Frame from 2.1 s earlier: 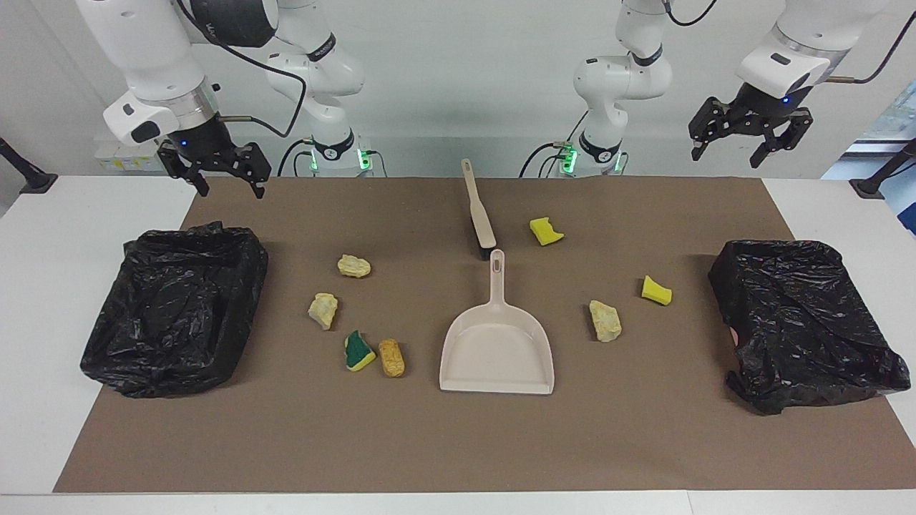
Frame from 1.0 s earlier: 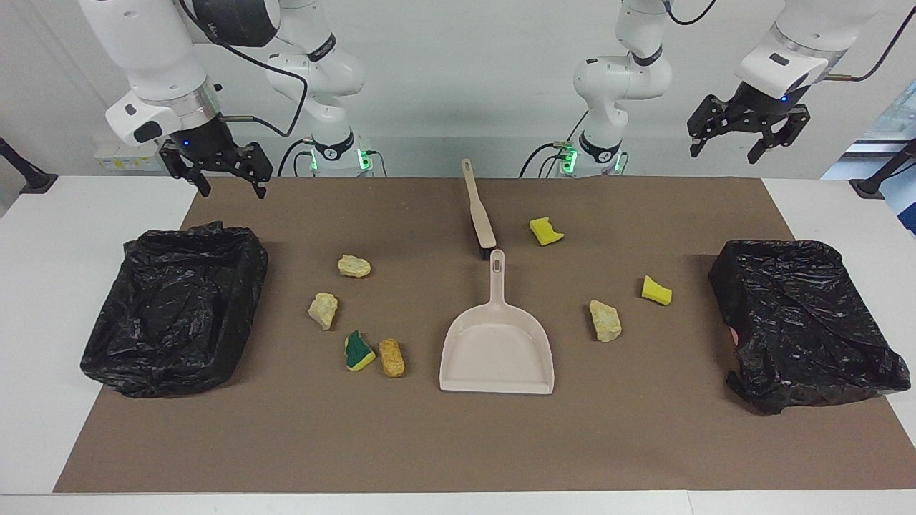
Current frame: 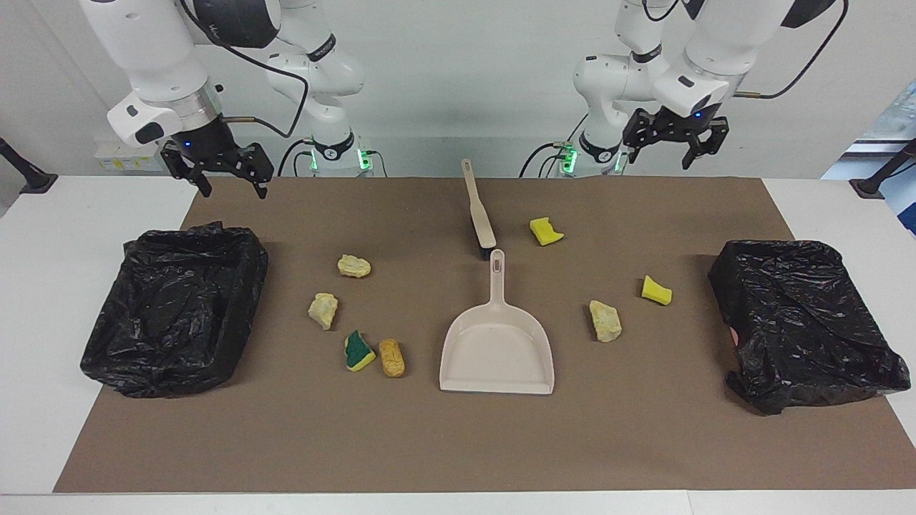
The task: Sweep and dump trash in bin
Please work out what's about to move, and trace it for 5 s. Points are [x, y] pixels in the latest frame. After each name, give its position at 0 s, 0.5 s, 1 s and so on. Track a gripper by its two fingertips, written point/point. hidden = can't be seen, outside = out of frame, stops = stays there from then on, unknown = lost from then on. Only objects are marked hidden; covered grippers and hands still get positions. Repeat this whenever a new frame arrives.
beige hand brush: [479, 213] [479, 213] [479, 213] [479, 213] [479, 213] [479, 213] [479, 213] hidden hidden [558, 206] [625, 228]
robot's left gripper: [634, 160]/[684, 165] [564, 180]/[608, 181] [509, 182]/[548, 180] [479, 181]/[516, 179] [464, 190]/[498, 188] [455, 185]/[488, 183] [457, 184]/[483, 183] [468, 185]/[477, 185] [487, 178]/[496, 177] [540, 172]/[549, 169] [601, 195]/[610, 191]
robot's right gripper: [210, 193]/[261, 195] [210, 193]/[261, 195] [217, 194]/[268, 195] [269, 214]/[319, 212] [349, 252]/[395, 251] [402, 272]/[446, 275] [450, 273]/[492, 278] [470, 272]/[510, 276] [470, 275]/[509, 278] [470, 275]/[510, 278] [480, 272]/[514, 274]

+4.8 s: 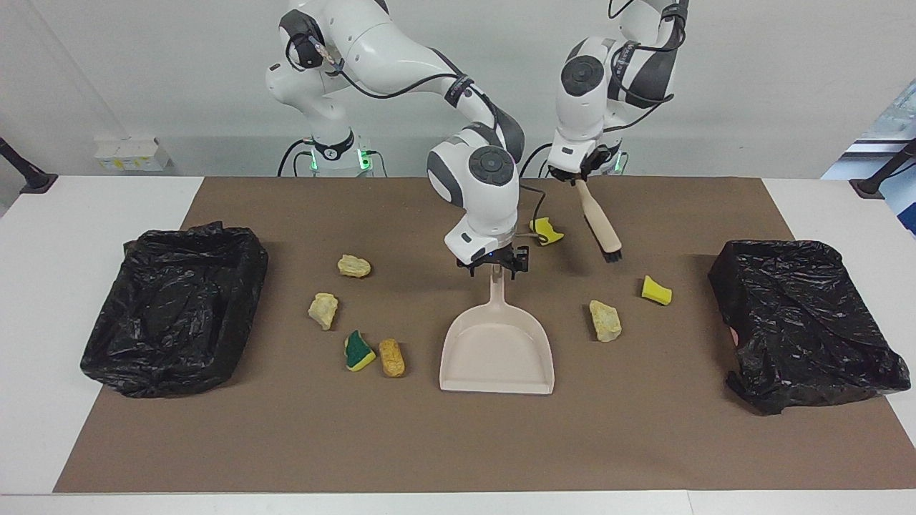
beige dustpan: [497, 340] [497, 340] [497, 340] [502, 340] [498, 331] [473, 307] [460, 280] [453, 275] stops
beige hand brush: [595, 215] [650, 242] [669, 261] [642, 270] [606, 270] [594, 251] [589, 221] [565, 199] [547, 203] [546, 218] [529, 231]
notched yellow sponge piece: [545, 230] [545, 230] [545, 230] [545, 230] [545, 230] [545, 230] [545, 230] [545, 230] [545, 230] [545, 244] [520, 259]
small yellow sponge wedge: [655, 290] [655, 290] [653, 290] [628, 290] [590, 289] [575, 279] [579, 254] [572, 258] [571, 259] [571, 261] [555, 282]
large pale bread chunk: [605, 320] [605, 320] [605, 320] [605, 320] [587, 321] [580, 321] stops
robot's left gripper: [573, 184]/[582, 180] [624, 210]/[634, 206] [640, 231]/[650, 227] [625, 237]/[635, 235] [591, 238]/[601, 237] [579, 216]/[589, 215] [564, 187]/[574, 183] [534, 172]/[542, 167] [508, 186]/[512, 179] [512, 206]/[517, 199] [509, 209]/[517, 205]
robot's right gripper: [474, 275]/[511, 278] [484, 274]/[507, 275] [480, 279]/[502, 280] [485, 280]/[498, 280] [470, 267]/[483, 265] [410, 259]/[420, 251] [398, 246]/[405, 236] [392, 260]/[396, 250] [391, 266]/[392, 255] stops

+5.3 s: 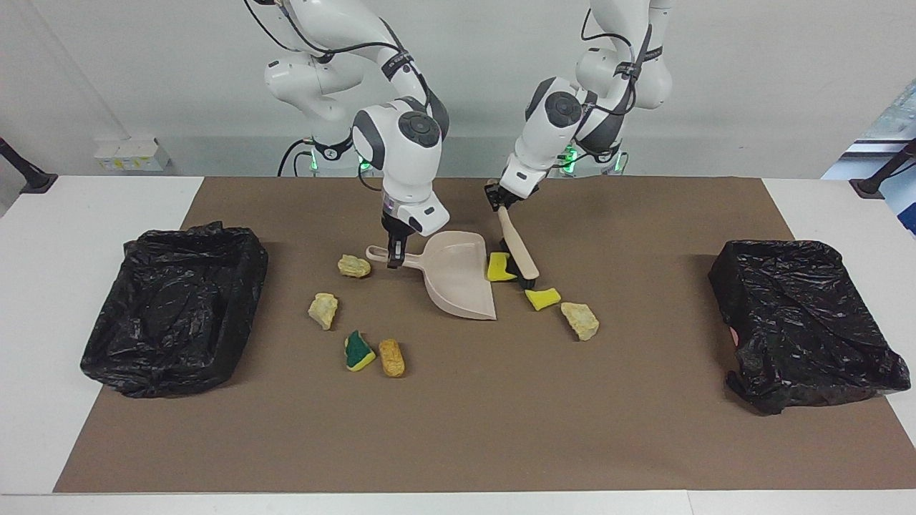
beige dustpan: [452, 272] [452, 272] [452, 272] [452, 272] [452, 272] [460, 274] [467, 276] [463, 279] [432, 269] [376, 250] [292, 237]
beige hand brush: [514, 239] [478, 230] [536, 260] [610, 292] [613, 301] [547, 281] [510, 261] [521, 245] [516, 218] [500, 196] [496, 191]
notched yellow sponge piece: [499, 267] [451, 259] [445, 257] [445, 257] [445, 257] [456, 259] [459, 260] [455, 262] [426, 251] [371, 232] [288, 218]
small yellow sponge wedge: [542, 298] [542, 298] [542, 298] [542, 298] [542, 298] [508, 269] [489, 253] [483, 256] [457, 245] [405, 224] [325, 210]
large pale bread chunk: [580, 320] [580, 320] [580, 320] [580, 320] [580, 320] [522, 292] [486, 275] [476, 276] [448, 265] [395, 246] [312, 234]
robot's left gripper: [494, 210]/[503, 208] [462, 198]/[471, 198] [517, 221]/[527, 221] [597, 255]/[607, 255] [606, 263]/[616, 264] [556, 248]/[566, 251] [507, 222]/[516, 225] [511, 212]/[521, 212] [503, 185]/[513, 184] [489, 164]/[498, 164] [483, 166]/[492, 165]
robot's right gripper: [392, 267]/[392, 257] [391, 269]/[392, 258] [391, 269]/[392, 258] [391, 269]/[392, 258] [391, 269]/[392, 258] [399, 272]/[400, 261] [407, 273]/[408, 263] [403, 275]/[404, 265] [370, 265]/[372, 254] [307, 245]/[310, 233] [206, 232]/[211, 219]

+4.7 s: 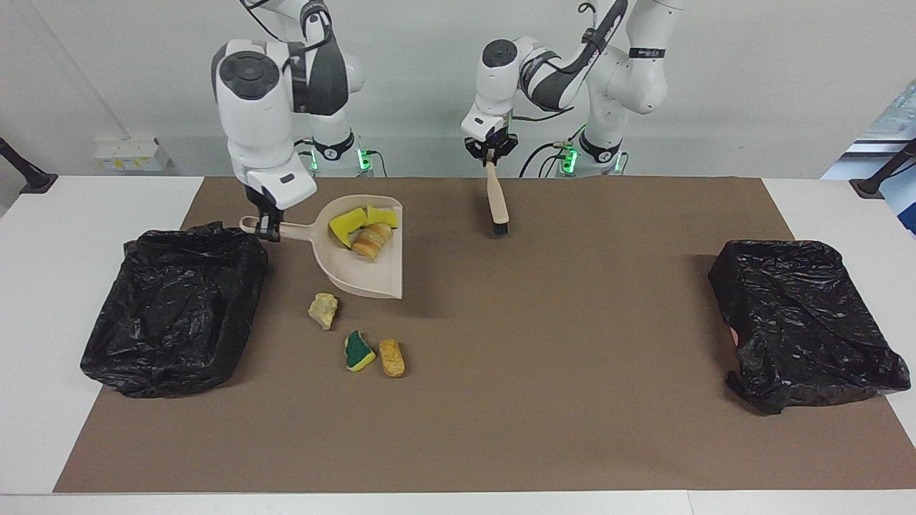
beige dustpan: [351, 243] [258, 234] [165, 251] [114, 252] [113, 249] [101, 248] [77, 243] [76, 257] [88, 259] [118, 258] [187, 266]
notched yellow sponge piece: [346, 225] [253, 215] [165, 231] [127, 232] [139, 232] [134, 233] [114, 232] [125, 250] [148, 267] [169, 279] hidden
small yellow sponge wedge: [382, 216] [292, 208] [209, 228] [168, 233] [180, 238] [213, 253] [216, 255] [216, 255] [216, 255] [216, 255] hidden
large pale bread chunk: [372, 239] [278, 233] [189, 249] [147, 255] [160, 257] [199, 277] [202, 279] [202, 279] [202, 279] [202, 279] hidden
robot's left gripper: [483, 165]/[492, 164] [483, 166]/[492, 165] [481, 166]/[493, 165] [476, 180]/[507, 179] [506, 205]/[545, 205] [560, 216]/[605, 216] [618, 200]/[667, 201] [656, 180]/[707, 182] [672, 167]/[724, 171] stops
robot's right gripper: [275, 240]/[278, 227] [171, 226]/[176, 213] [58, 228]/[67, 216] [11, 213]/[23, 202] [16, 198]/[30, 187] [1, 194]/[15, 182] outside outside outside [9, 218]/[20, 205] [93, 232]/[105, 220]

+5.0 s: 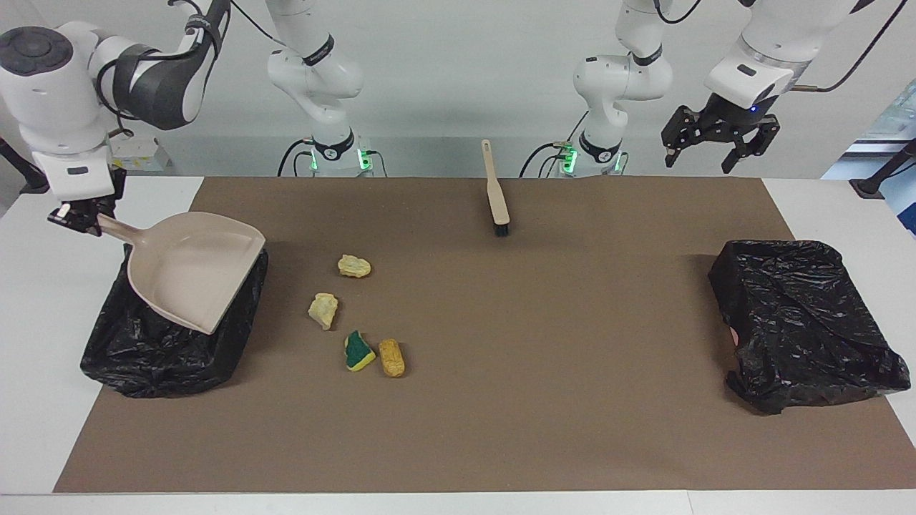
beige dustpan: [188, 266] [260, 293] [321, 315] [390, 332] [458, 345] [467, 345] stops
robot's left gripper: [672, 164]/[724, 168] [671, 163]/[724, 168] [671, 162]/[723, 167] [671, 162]/[723, 167] [671, 162]/[723, 167] [671, 161]/[723, 166] [671, 161]/[724, 166] [661, 162]/[714, 168] [583, 181]/[633, 191] [517, 209]/[562, 221] [465, 250]/[506, 260]
robot's right gripper: [93, 232]/[105, 220] [202, 237]/[217, 229] [294, 245]/[309, 242] [383, 263]/[397, 263] [449, 281]/[462, 281] [462, 277]/[493, 277] [469, 233]/[507, 230] [470, 187]/[504, 183] [471, 164]/[503, 161] [476, 169]/[501, 167] [483, 173]/[497, 172]

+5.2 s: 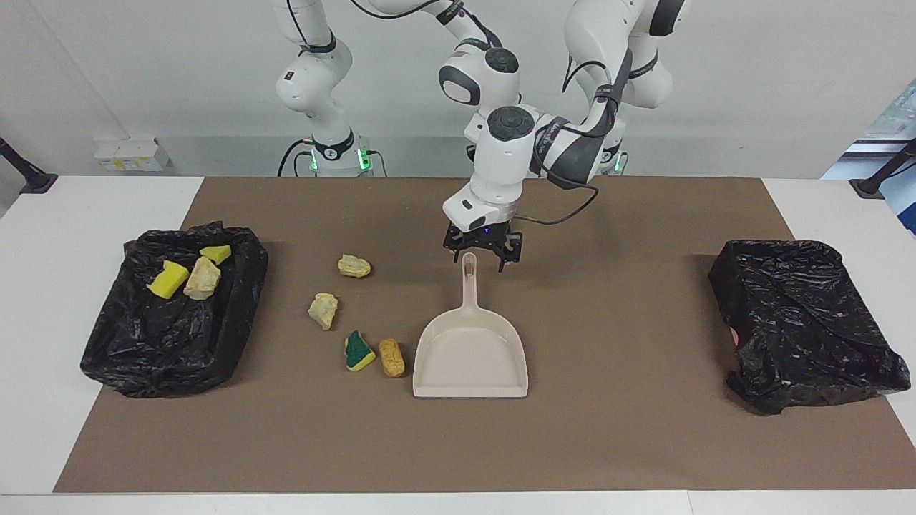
beige dustpan: [469, 345] [469, 345] [469, 345] [466, 342] [479, 326] [480, 310] [472, 301] [466, 294] [465, 285] stops
beige hand brush: hidden hidden [448, 193] [422, 208] [382, 233] [330, 270] [307, 309] [329, 322] [402, 303] [429, 281] [370, 276]
green and yellow sponge piece: [358, 351] [358, 351] [358, 351] [345, 347] [338, 345] [338, 345] [338, 345] [352, 341] [425, 318] [462, 295] [442, 282]
orange-brown nugget: [391, 358] [391, 358] [391, 358] [373, 348] [369, 343] [369, 343] [369, 343] [380, 342] [438, 337] [458, 324] [429, 318]
robot's left gripper: [458, 261]/[498, 269] [451, 285]/[490, 291] [453, 289]/[486, 294] [462, 292]/[476, 294] [492, 264]/[505, 268] [511, 258]/[522, 265] [513, 255]/[522, 265] [510, 256]/[517, 265] [508, 248]/[514, 257] stops
robot's right gripper: [486, 173]/[495, 172] [480, 170]/[488, 170] [445, 169]/[455, 170] [424, 182]/[434, 182] [384, 205]/[394, 205] [312, 240]/[323, 240] [276, 283]/[287, 282] [306, 293]/[316, 290] [381, 276]/[391, 273] [410, 253]/[419, 249] [359, 239]/[370, 236]

